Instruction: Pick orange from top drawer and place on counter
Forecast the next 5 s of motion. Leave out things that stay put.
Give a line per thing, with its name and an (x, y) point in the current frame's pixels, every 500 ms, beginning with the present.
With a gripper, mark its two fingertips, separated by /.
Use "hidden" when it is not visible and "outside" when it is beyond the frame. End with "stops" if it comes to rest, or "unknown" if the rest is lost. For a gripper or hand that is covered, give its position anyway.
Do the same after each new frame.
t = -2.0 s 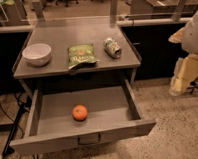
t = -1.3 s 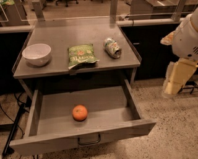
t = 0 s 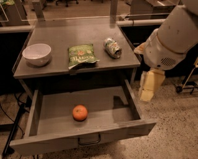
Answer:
robot gripper with yellow fingers: (144, 101)/(135, 51) (121, 112)/(114, 62) (118, 114)/(111, 64) (98, 117)/(94, 73) (89, 120)/(86, 79) (87, 120)/(85, 81) (83, 118)/(82, 83) (83, 119)/(83, 85) (81, 119)/(82, 86) (80, 120)/(83, 88) (79, 122)/(82, 90)

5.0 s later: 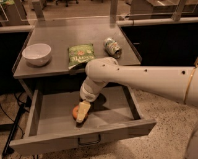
orange: (80, 113) (80, 113) (80, 113) (80, 113) (80, 112) (80, 112) (80, 112) (79, 108) (80, 103) (82, 94) (85, 84)
robot gripper with yellow fingers: (79, 122)/(82, 90) (78, 123)/(81, 93) (76, 127)/(80, 98) (75, 126)/(79, 100) (75, 121)/(78, 106) (75, 120)/(78, 107) (75, 120)/(78, 107) (74, 116)/(77, 103) (74, 112)/(76, 98) (77, 103)/(79, 88) (79, 94)/(81, 79)

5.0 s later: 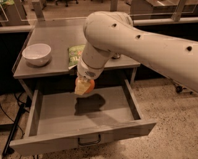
orange: (85, 84) (87, 77) (94, 56) (99, 45) (97, 41) (95, 34) (95, 26) (95, 25) (95, 24) (95, 24) (95, 27)
robot gripper with yellow fingers: (79, 94)/(81, 79) (81, 87)/(83, 72) (87, 65)/(89, 52) (92, 54)/(94, 41) (91, 49)/(93, 37) (89, 42)/(91, 30) (88, 34)/(91, 22) (89, 33)/(90, 21) (89, 31)/(91, 21) (89, 31)/(91, 21) (89, 34)/(91, 23)

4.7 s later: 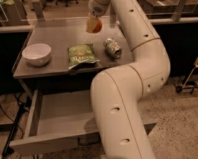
orange: (94, 25) (95, 27) (95, 30) (95, 32) (95, 35) (87, 32) (87, 33) (87, 34) (90, 35) (93, 36) (97, 38)
robot gripper with yellow fingers: (89, 32)/(91, 22) (90, 34)/(91, 24) (90, 36)/(91, 27) (90, 39)/(91, 29) (90, 41)/(92, 32) (83, 39)/(84, 29) (82, 39)/(83, 30) (83, 40)/(84, 31) (85, 41)/(86, 32) (89, 42)/(90, 34) (92, 44)/(93, 35)

